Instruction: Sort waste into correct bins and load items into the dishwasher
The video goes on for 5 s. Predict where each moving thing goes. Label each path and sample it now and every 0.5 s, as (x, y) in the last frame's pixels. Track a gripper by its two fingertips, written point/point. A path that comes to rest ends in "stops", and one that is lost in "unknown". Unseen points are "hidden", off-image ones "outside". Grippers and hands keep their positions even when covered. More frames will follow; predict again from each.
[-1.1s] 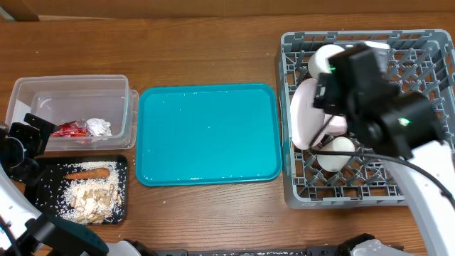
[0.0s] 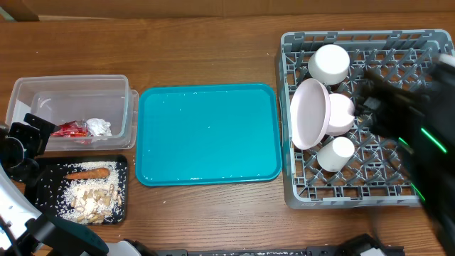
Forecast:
robot's left gripper: (46, 165)/(59, 128) (46, 165)/(59, 128) (46, 165)/(59, 128) (46, 165)/(59, 128) (46, 165)/(59, 128) (46, 165)/(59, 128) (46, 165)/(59, 128) (47, 162)/(61, 126) (124, 129)/(160, 114) (132, 174)/(172, 178) (139, 145)/(176, 157)
robot's right gripper: (381, 77)/(432, 93) outside (392, 134)/(399, 137) (344, 138)/(366, 148) (335, 141)/(372, 144) stops

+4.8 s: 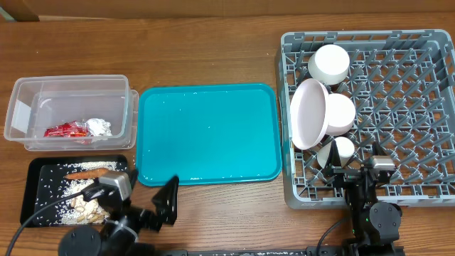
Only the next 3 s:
robot's left gripper: (138, 165)/(175, 172) (139, 137)/(175, 148) (147, 145)/(180, 151) (135, 149)/(171, 152) stops

